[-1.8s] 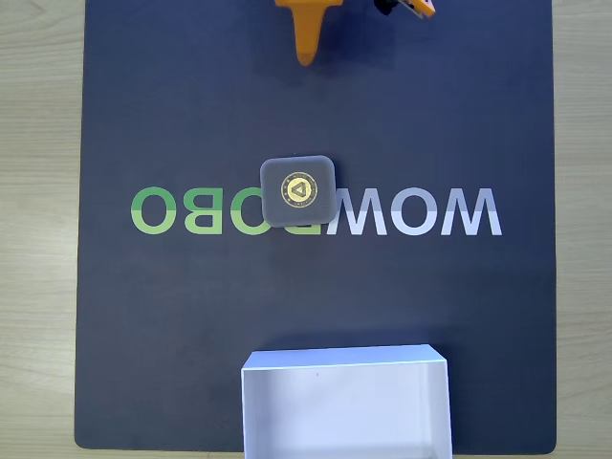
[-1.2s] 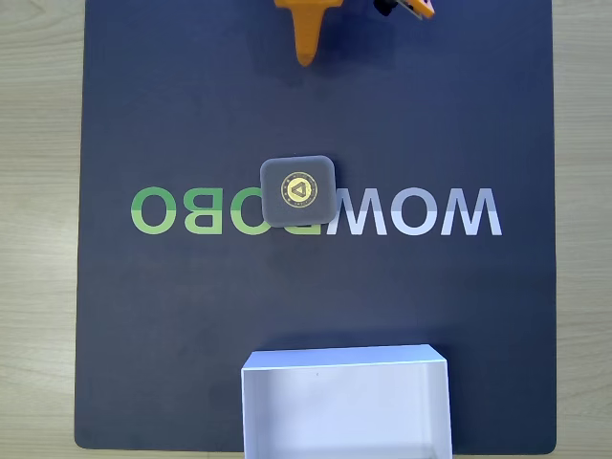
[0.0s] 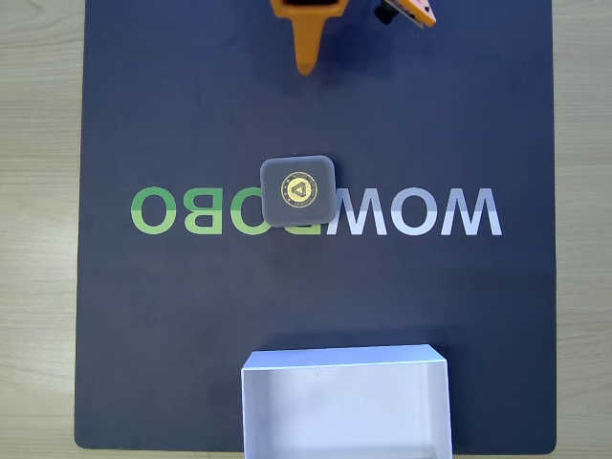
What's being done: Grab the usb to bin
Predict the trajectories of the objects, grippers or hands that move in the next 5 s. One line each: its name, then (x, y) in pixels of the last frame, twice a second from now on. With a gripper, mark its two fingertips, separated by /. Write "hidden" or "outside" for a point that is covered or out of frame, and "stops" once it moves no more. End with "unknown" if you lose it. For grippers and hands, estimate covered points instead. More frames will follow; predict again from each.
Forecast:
dark square USB case with gold emblem: (298, 191) (298, 191) (298, 191) (298, 191) (298, 191) (298, 191) (298, 192) (296, 204) (291, 147) (288, 150) (294, 305)
gripper: (302, 86)/(304, 85) (262, 120)/(264, 120) (253, 134)/(317, 123) (290, 139)/(363, 118) (293, 158)/(360, 138) (293, 177)/(358, 157) (293, 180)/(337, 167) (289, 194)/(337, 180) (271, 161)/(343, 147) (269, 97)/(346, 86) (270, 315)/(339, 299)

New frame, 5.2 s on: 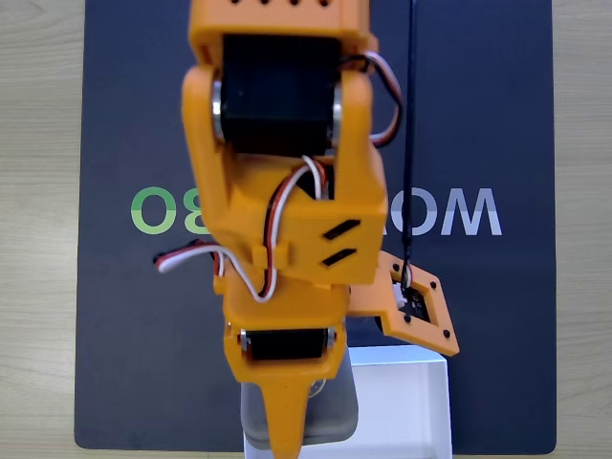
dark square USB case with gold emblem: (298, 394) (314, 403) (330, 411) (342, 417) (342, 412) stops
gripper: (289, 374)/(352, 356) (321, 449)/(380, 428) (321, 432)/(377, 412) (330, 402)/(388, 380) (334, 393)/(419, 360) (324, 290)/(327, 290) (311, 126)/(312, 126) (311, 94)/(312, 93) (307, 72)/(307, 72) stops

